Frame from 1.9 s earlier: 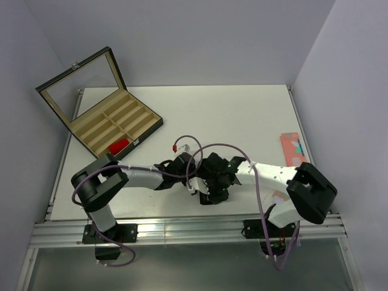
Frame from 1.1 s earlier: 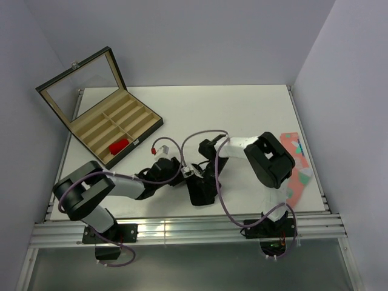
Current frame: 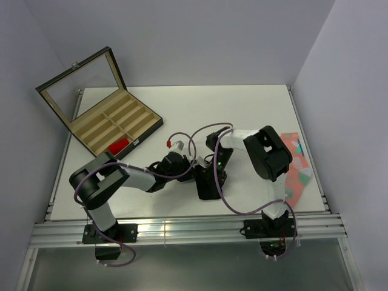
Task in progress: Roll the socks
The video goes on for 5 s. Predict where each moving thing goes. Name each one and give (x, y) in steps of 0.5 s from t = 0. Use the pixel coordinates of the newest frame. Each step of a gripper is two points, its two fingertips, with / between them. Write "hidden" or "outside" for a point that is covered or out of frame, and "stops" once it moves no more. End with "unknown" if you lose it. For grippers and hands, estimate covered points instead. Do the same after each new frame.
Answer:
robot's left gripper: (198, 173)/(198, 173) (193, 177)/(196, 177) (193, 183)/(199, 185) (199, 186)/(205, 190) (203, 188)/(209, 192) (207, 192)/(208, 193) (209, 192)/(209, 192) (209, 193)/(209, 193) (209, 194)/(209, 194) (209, 194)/(209, 194) (206, 198)/(206, 198)
robot's right gripper: (214, 196)/(215, 195) (213, 197)/(215, 196) (213, 197)/(215, 196) (213, 197)/(215, 196) (213, 197)/(215, 196) (213, 197)/(215, 196) (213, 194)/(216, 192) (210, 162)/(215, 159) (202, 165)/(207, 161) (203, 168)/(203, 167) (208, 166)/(208, 166)

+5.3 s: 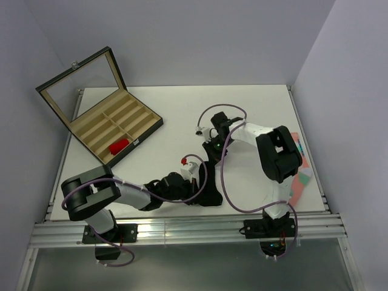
robot's left gripper: (206, 199)/(206, 199) (207, 198)/(207, 198) (211, 199)/(211, 199) (210, 201)/(210, 201) (210, 200)/(210, 200) (210, 200)/(210, 200) (210, 200)/(210, 200) (210, 200)/(210, 200) (209, 199)/(209, 199) (204, 189)/(206, 188) (195, 186)/(197, 186)
robot's right gripper: (211, 166)/(211, 166) (215, 165)/(215, 165) (215, 162)/(217, 160) (221, 169)/(223, 163) (227, 194)/(226, 184) (225, 210)/(221, 198) (220, 206)/(217, 193) (220, 208)/(217, 198) (218, 204)/(217, 201) (216, 203)/(215, 199) (217, 199)/(216, 197)

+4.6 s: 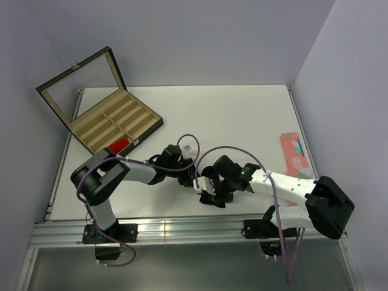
black sock: (212, 189) (213, 190) (212, 188) (212, 186) (212, 186) (212, 186) (213, 186) (214, 185) (215, 185) stops
robot's left gripper: (203, 185)/(205, 184) (194, 188)/(196, 187) (192, 187)/(196, 188) (198, 187)/(202, 190) (206, 184)/(211, 188) (205, 189)/(210, 194) (209, 192)/(211, 194) (211, 193)/(212, 193) (214, 192)/(215, 192) (217, 191)/(217, 191) (215, 188)/(216, 188)
robot's right gripper: (216, 202)/(216, 199) (216, 198)/(216, 196) (215, 197)/(215, 195) (215, 196)/(216, 195) (215, 196)/(216, 195) (215, 196)/(216, 195) (216, 196)/(217, 195) (217, 196)/(219, 194) (217, 178)/(220, 175) (230, 167)/(233, 162) (234, 178)/(236, 169)

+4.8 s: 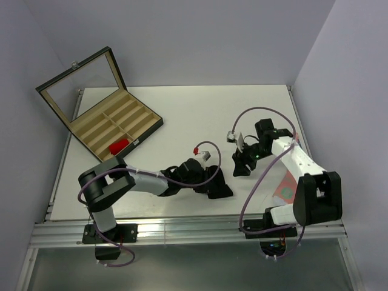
robot's left gripper: (216, 189)/(216, 189) (214, 187)/(214, 187) (214, 187)/(214, 187) (214, 187)/(214, 187) (212, 186)/(213, 186) (209, 183)/(210, 183) (200, 181)/(203, 181) (198, 183)/(203, 186) (209, 173)/(215, 179) (207, 182)/(212, 188) (208, 182)/(213, 188)
robot's right gripper: (233, 175)/(236, 167) (230, 193)/(229, 182) (225, 197)/(223, 184) (222, 196)/(221, 185) (220, 192)/(219, 187) stops

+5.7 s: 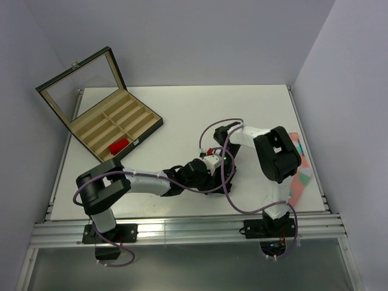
robot's right gripper: (222, 190)/(225, 187) (225, 181)/(230, 176) (234, 171)/(239, 165) (239, 183)/(241, 173) (235, 194)/(234, 181) (233, 197)/(232, 184) (232, 196)/(231, 184) (230, 193)/(230, 185) (228, 191)/(229, 186) stops

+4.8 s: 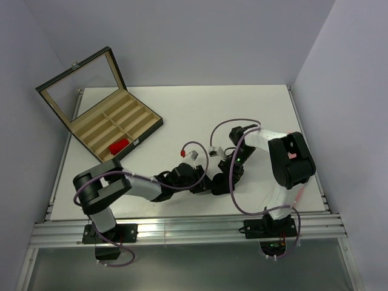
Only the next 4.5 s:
robot's left gripper: (212, 186)/(216, 185) (208, 184)/(214, 188) (221, 174)/(227, 181) (216, 179)/(221, 186) (218, 182)/(223, 189) (222, 186)/(222, 186) stops
robot's right gripper: (228, 188)/(229, 186) (228, 188)/(229, 186) (229, 188)/(230, 187) (229, 188)/(230, 187) (229, 188)/(230, 187) (229, 188)/(231, 187) (230, 178)/(233, 174) (237, 181)/(240, 173) (240, 188)/(241, 177) (237, 193)/(236, 181)

